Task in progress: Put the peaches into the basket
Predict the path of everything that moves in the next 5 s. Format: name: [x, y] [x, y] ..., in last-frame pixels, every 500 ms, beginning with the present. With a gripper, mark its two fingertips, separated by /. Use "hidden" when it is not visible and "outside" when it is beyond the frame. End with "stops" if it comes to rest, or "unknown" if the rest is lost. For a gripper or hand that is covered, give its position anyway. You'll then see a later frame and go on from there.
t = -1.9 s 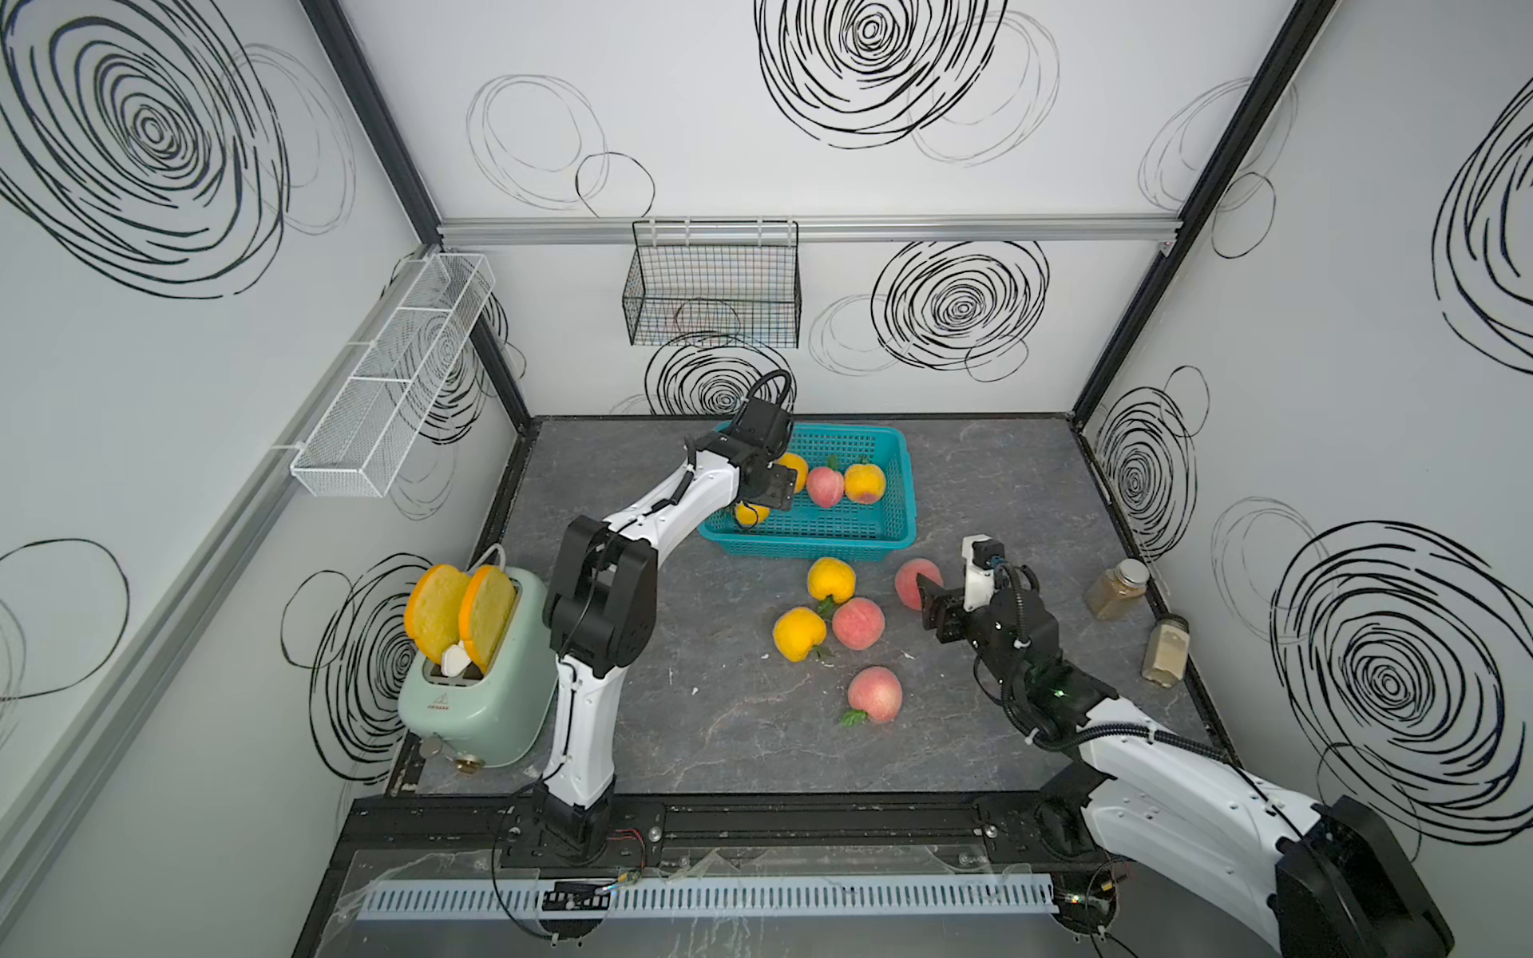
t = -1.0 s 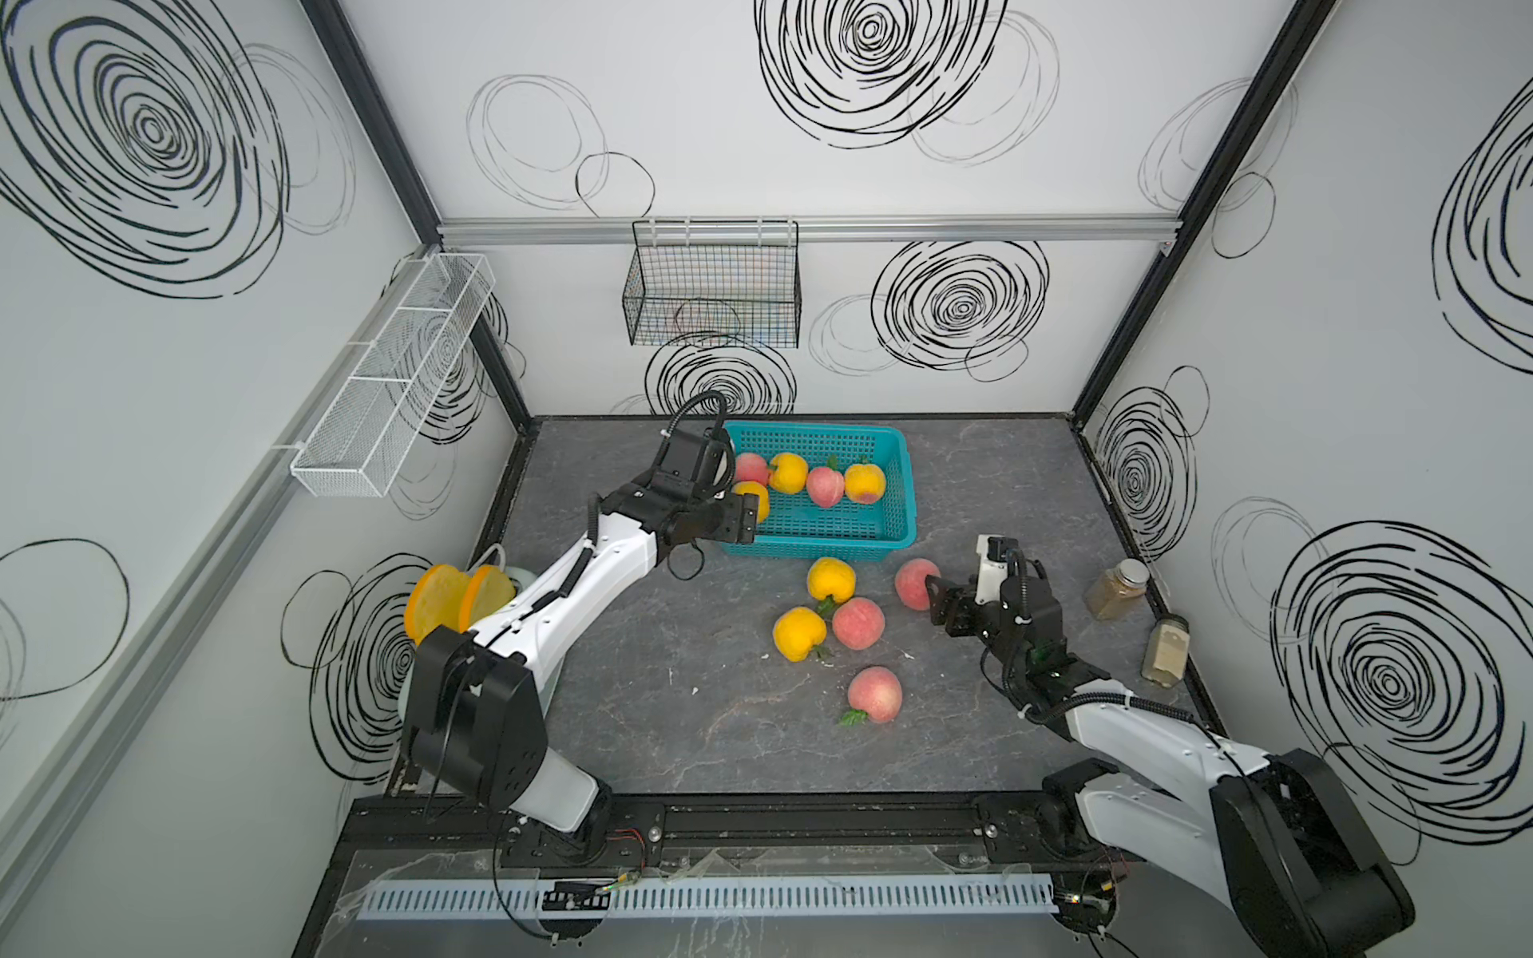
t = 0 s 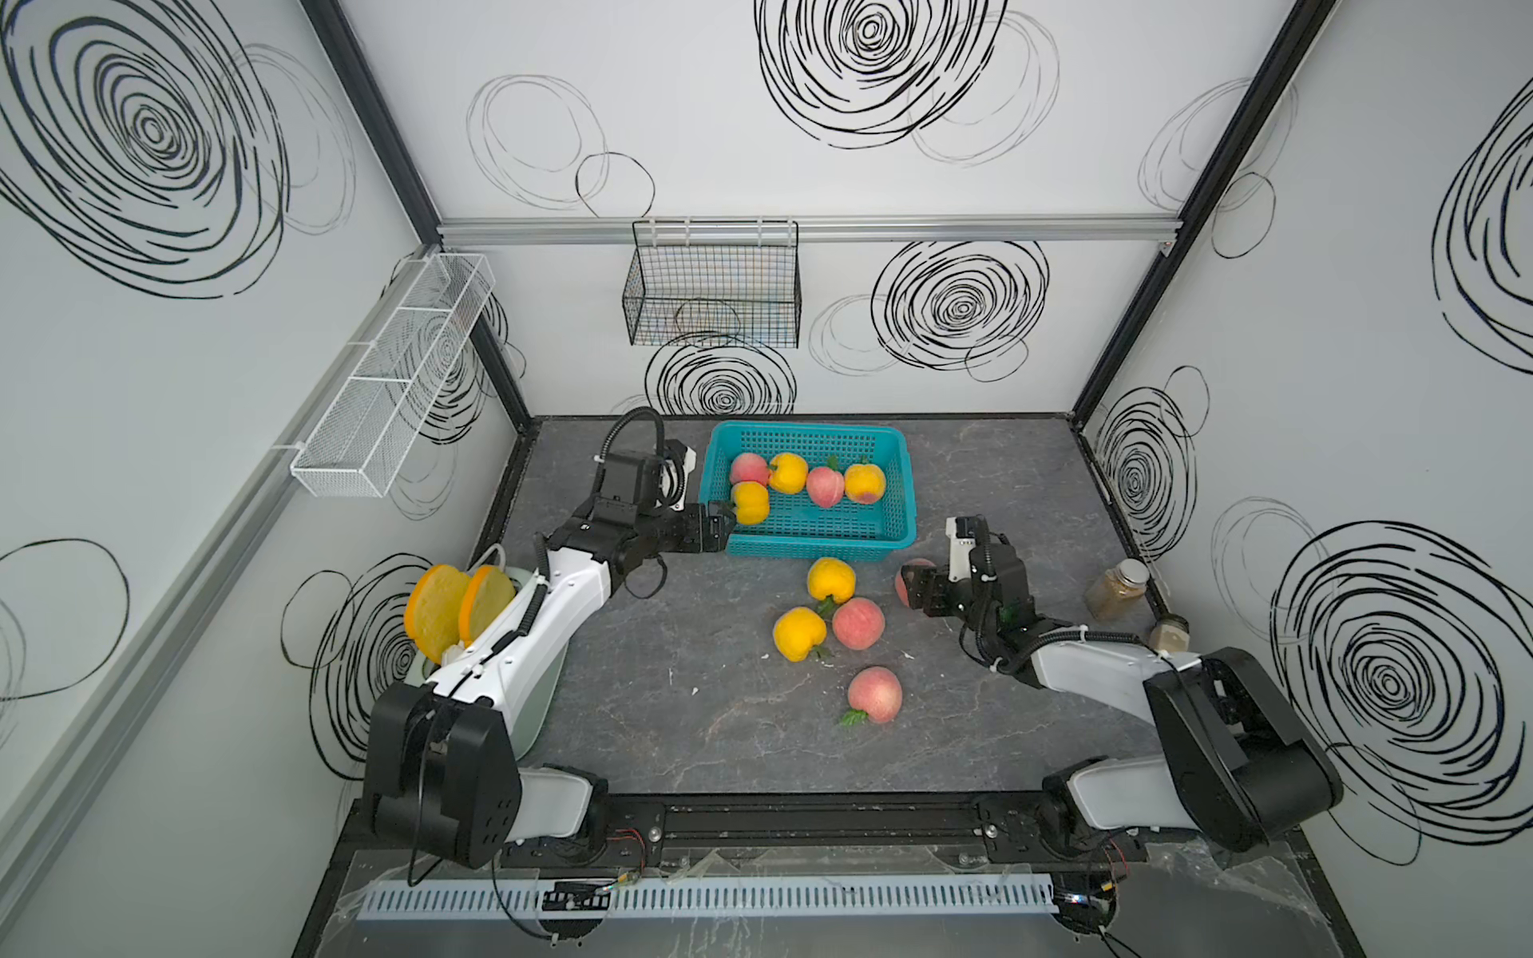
pink peach: [917, 582] [913, 580] [910, 580] [910, 580] [913, 575] [927, 577] [944, 560] [939, 521] [871, 501] [802, 481] [796, 493]
robot's left gripper: [686, 519]/[734, 520] [686, 520]/[733, 520] [687, 520]/[734, 520] [686, 520]/[732, 520] [686, 521]/[732, 520] [688, 521]/[734, 520] [692, 522]/[737, 520] [694, 522]/[738, 520] [696, 522]/[740, 519] [702, 534]/[744, 530] [708, 541]/[752, 541]
robot's right gripper: [902, 570]/[941, 569] [891, 583]/[930, 581] [891, 581]/[924, 578] [891, 580]/[923, 577] [894, 573]/[927, 570] [908, 578]/[942, 576] [928, 560]/[964, 559] [923, 519]/[959, 516] [867, 475]/[900, 469] [788, 474]/[818, 468] [772, 486]/[802, 481]

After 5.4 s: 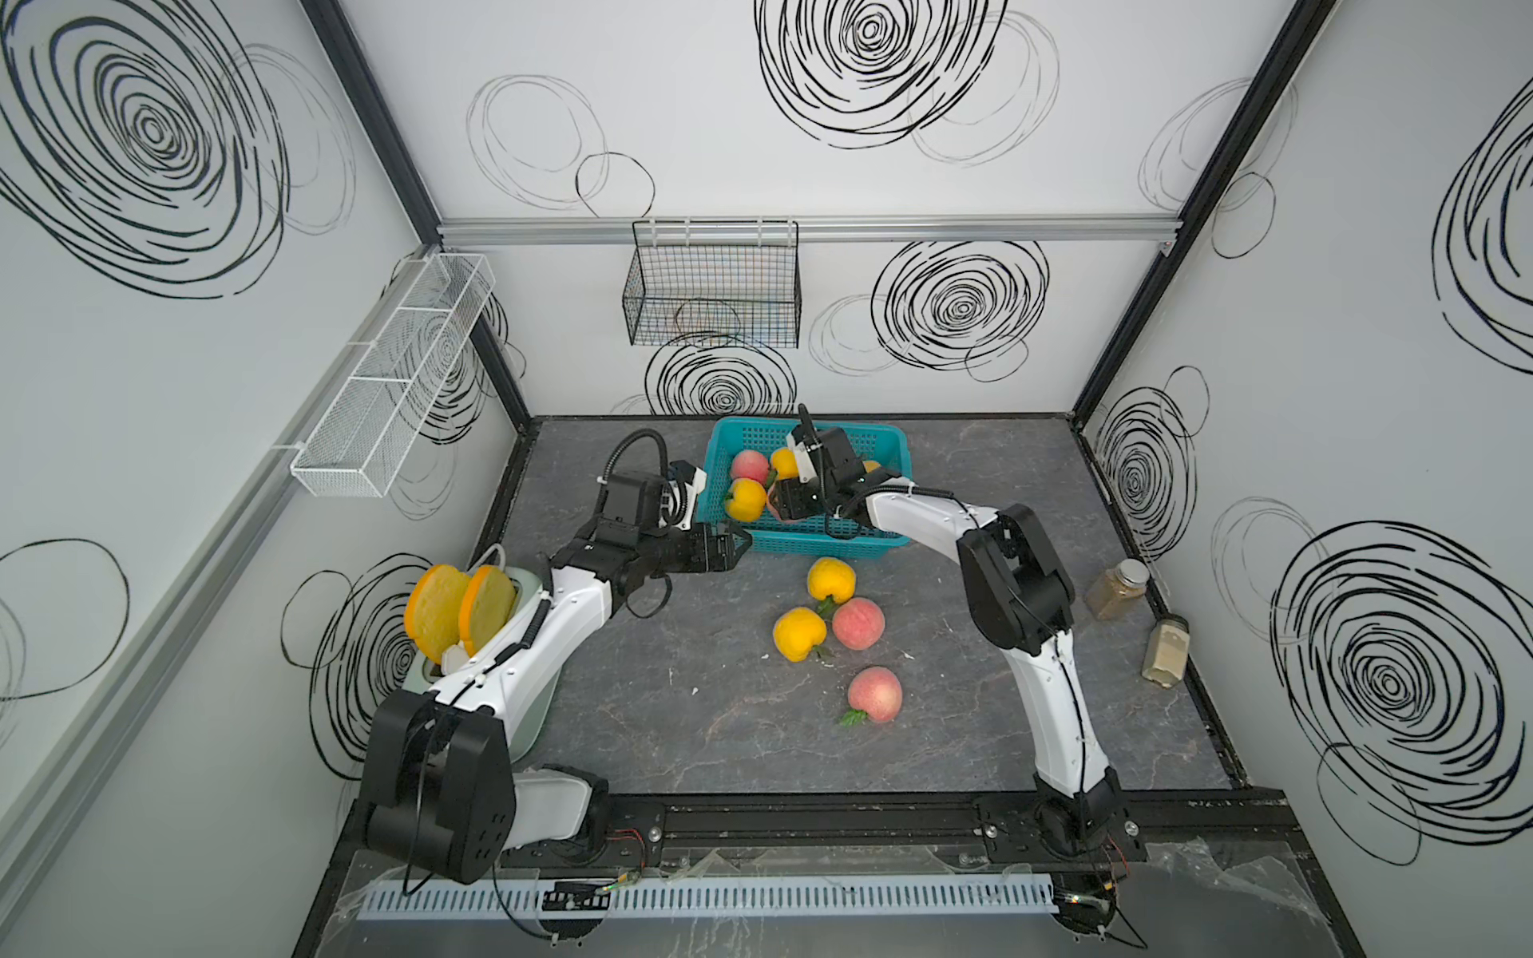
robot's left gripper: [707, 542]/[750, 541] [707, 540]/[749, 538] [706, 541]/[748, 538] [707, 542]/[748, 539] [707, 542]/[748, 539] [707, 543]/[749, 540] [717, 549]/[758, 546] [745, 576]/[786, 578] stops
robot's right gripper: [772, 498]/[802, 492] [771, 502]/[801, 496] [770, 503]/[800, 496] [765, 506]/[798, 498] [765, 484]/[803, 475] [780, 503]/[818, 492] [808, 564]/[847, 547] [850, 607]/[890, 594] [861, 657]/[900, 645] [853, 697]/[892, 682] [829, 699]/[865, 683]

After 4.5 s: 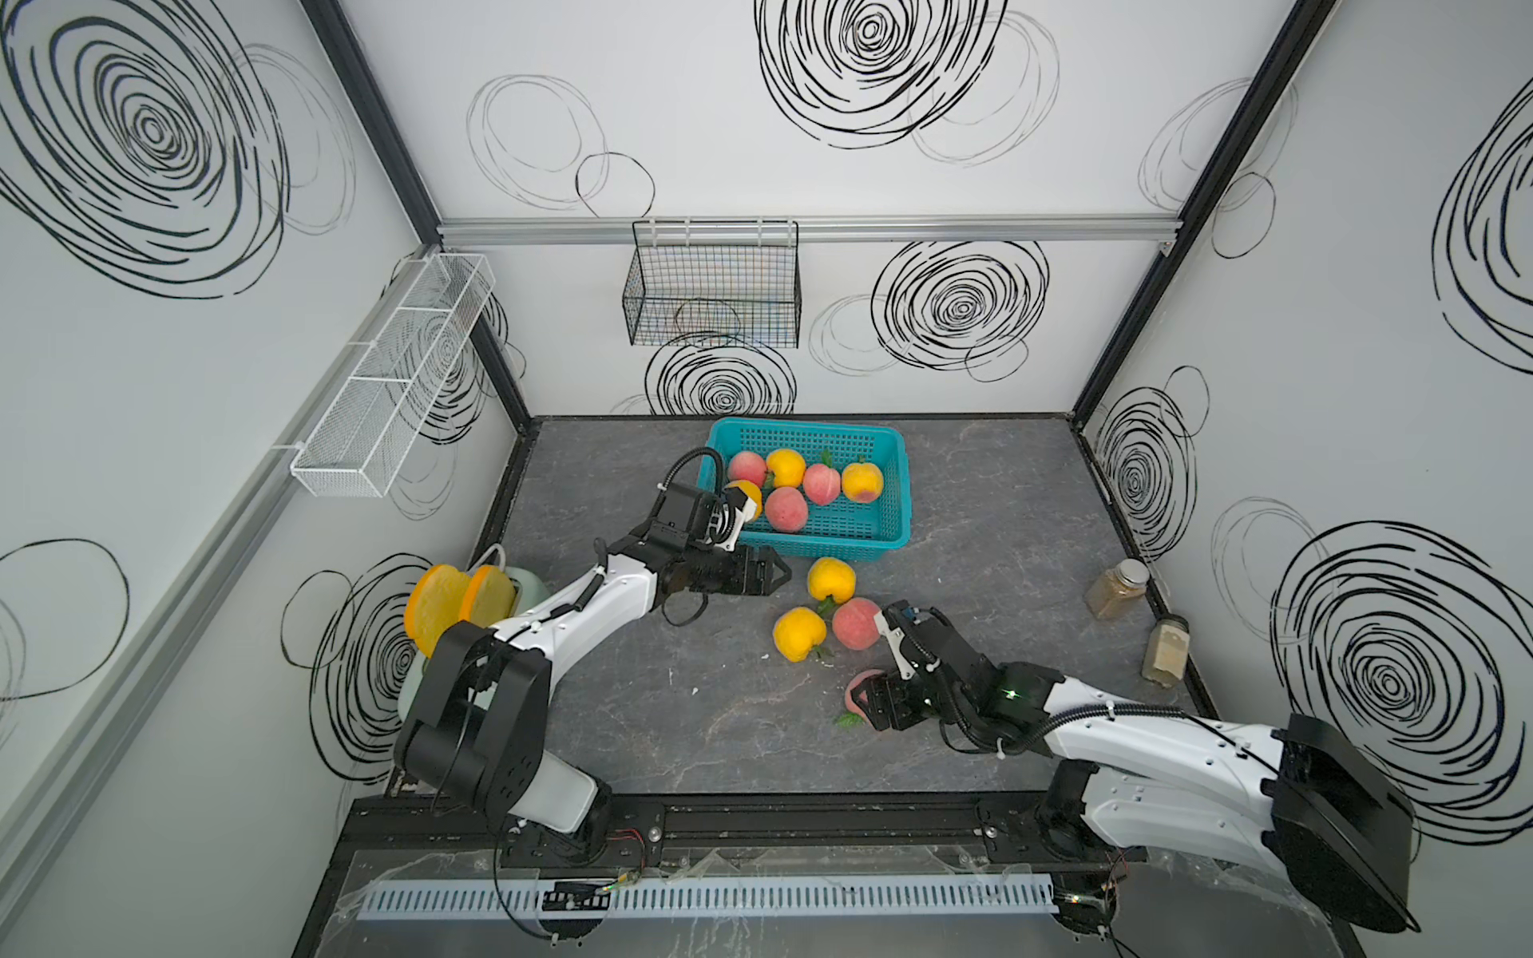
pink peach with leaf: [870, 695] [846, 695] [838, 695] [838, 695] [842, 693] [861, 655] [903, 553] [855, 481] [840, 500] [829, 511] [826, 513]
robot's right gripper: [853, 697]/[892, 682] [829, 699]/[866, 683] [824, 699]/[858, 684] [823, 698]/[856, 683] [826, 697]/[859, 683] [843, 659]/[877, 648] [889, 545]/[921, 547] [840, 471]/[872, 471] [823, 501]/[852, 500] [813, 501]/[843, 499] [807, 506]/[845, 503]

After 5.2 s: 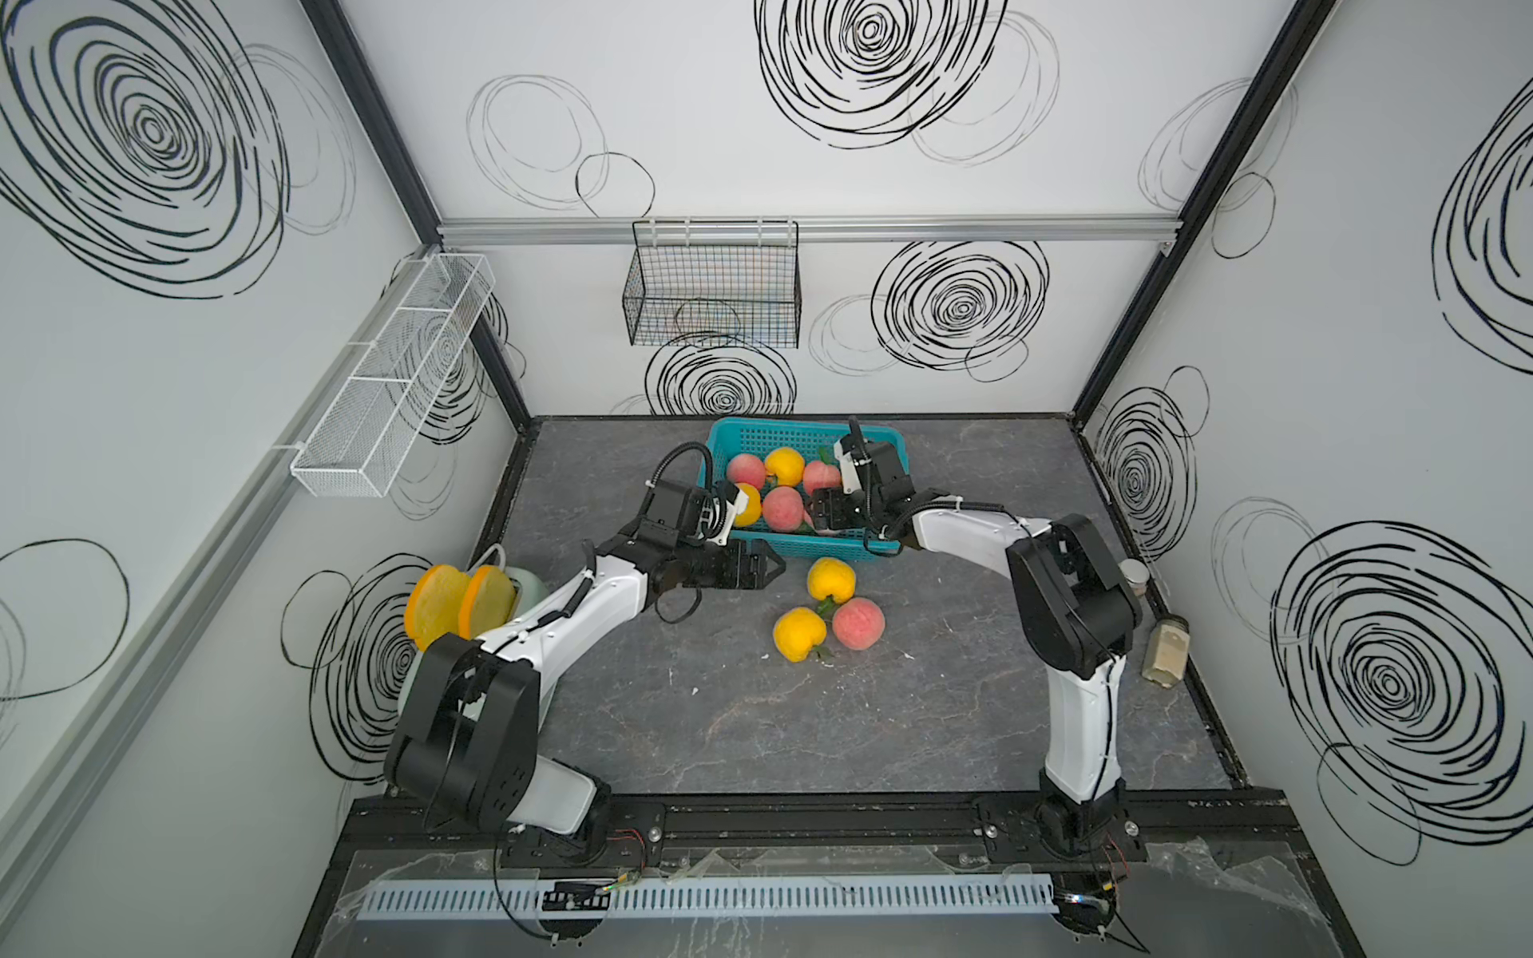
robot's left gripper: [744, 567]/[784, 567] [744, 566]/[784, 567] [744, 566]/[784, 567] [744, 567]/[785, 568] [771, 600]/[816, 612] [767, 627]/[815, 644] [771, 634]/[814, 650] [780, 635]/[813, 648] stops
robot's right gripper: [807, 505]/[846, 501] [808, 490]/[847, 486] [810, 484]/[850, 479] [853, 507]/[898, 496] [917, 572]/[967, 565] [936, 568]/[989, 566] stops

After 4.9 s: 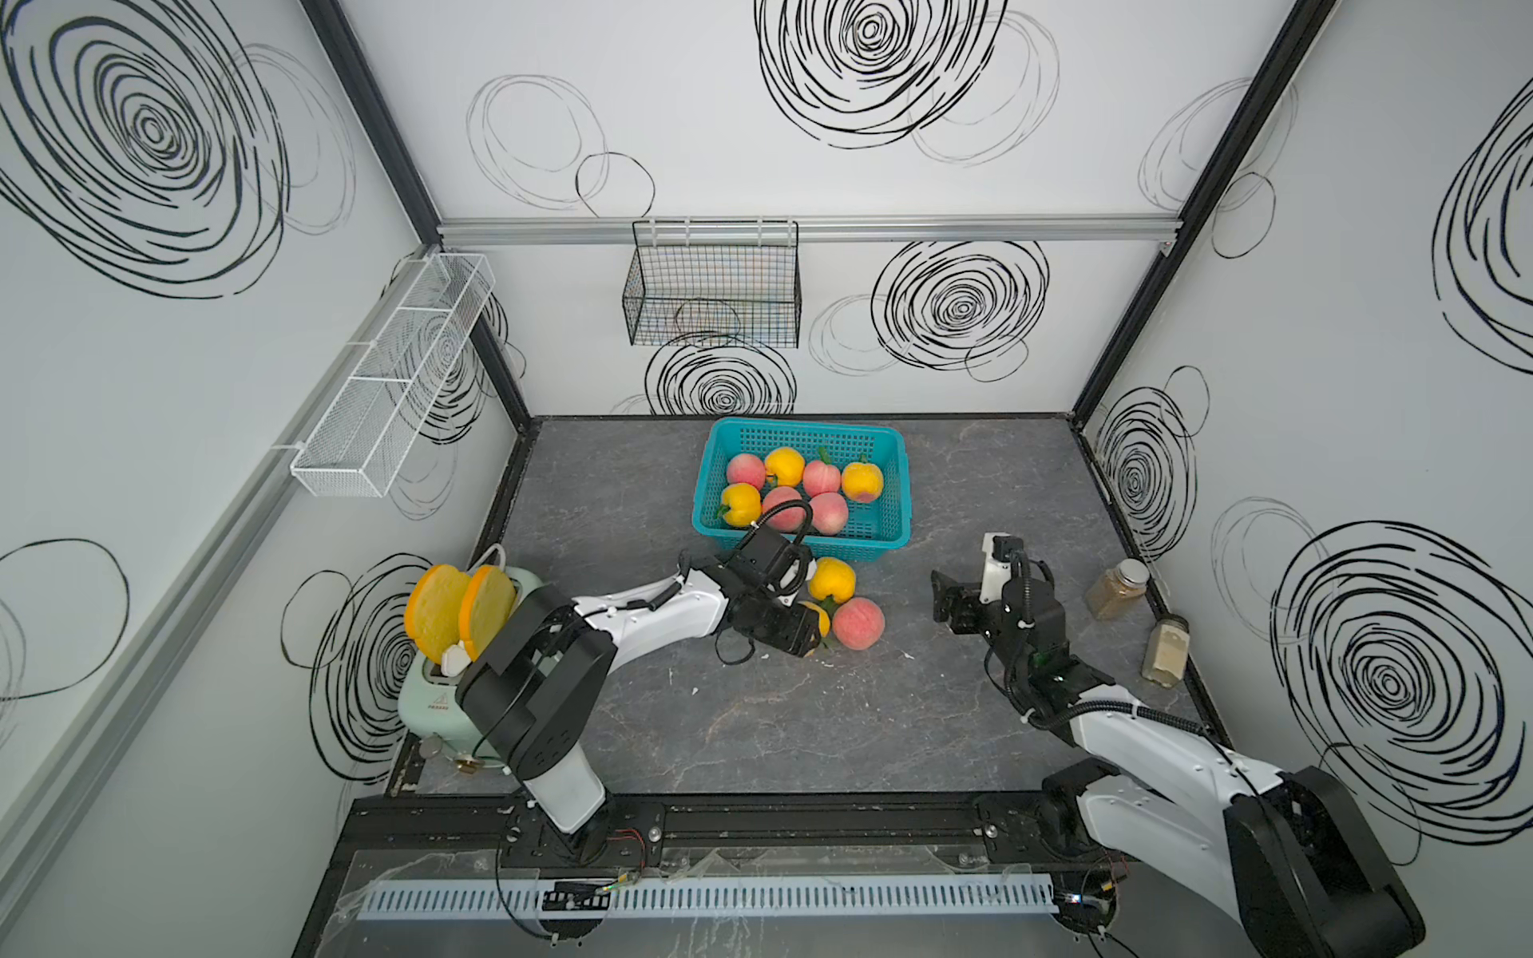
yellow peach: [805, 623] [810, 601] [830, 550] [869, 492] [865, 518] stops
robot's left gripper: [784, 630]/[817, 642] [789, 608]/[822, 622] [806, 555]/[841, 569] [851, 492]/[885, 500] [843, 500]/[891, 508] [835, 499]/[883, 508] [806, 521]/[855, 534] [813, 556]/[860, 580] [834, 573]/[877, 607] [847, 594]/[887, 637] [848, 597]/[886, 641]

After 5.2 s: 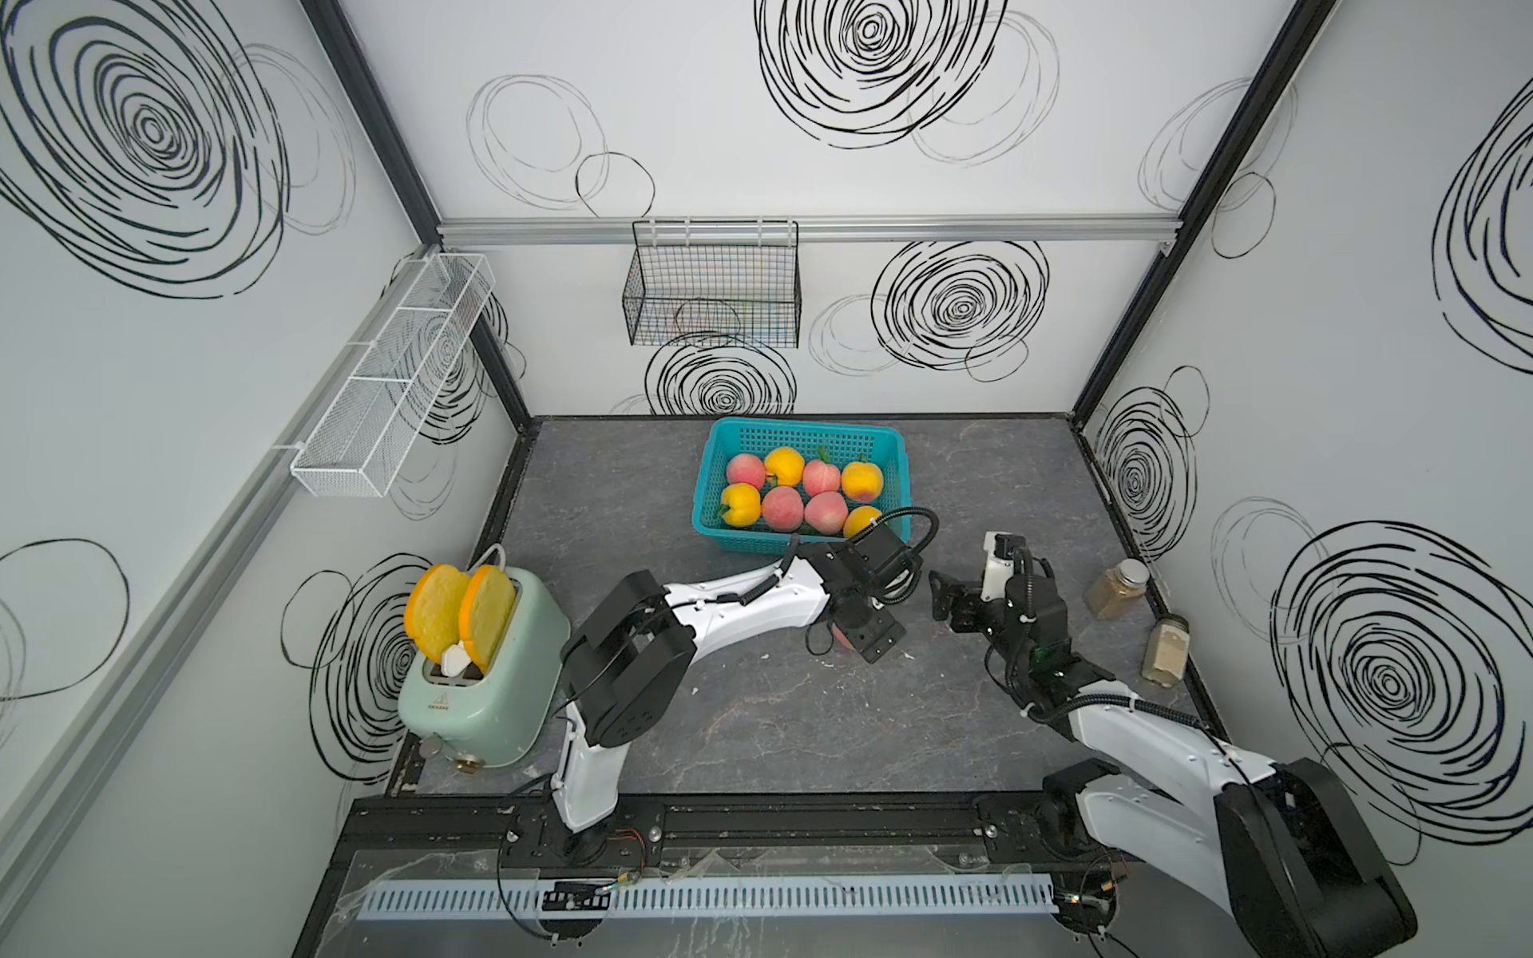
pink peach: [858, 630] [865, 630] [870, 630] [874, 630] [876, 631] [877, 632] [871, 608] [863, 577] hidden hidden hidden
robot's left gripper: [847, 598]/[885, 642] [847, 604]/[881, 647] [846, 614]/[876, 653] [851, 619]/[878, 654] [855, 619]/[881, 655] [855, 620]/[882, 655] [856, 615]/[883, 651] [847, 583]/[877, 616] [804, 517]/[840, 539] [762, 487]/[800, 496] [754, 489]/[793, 496]

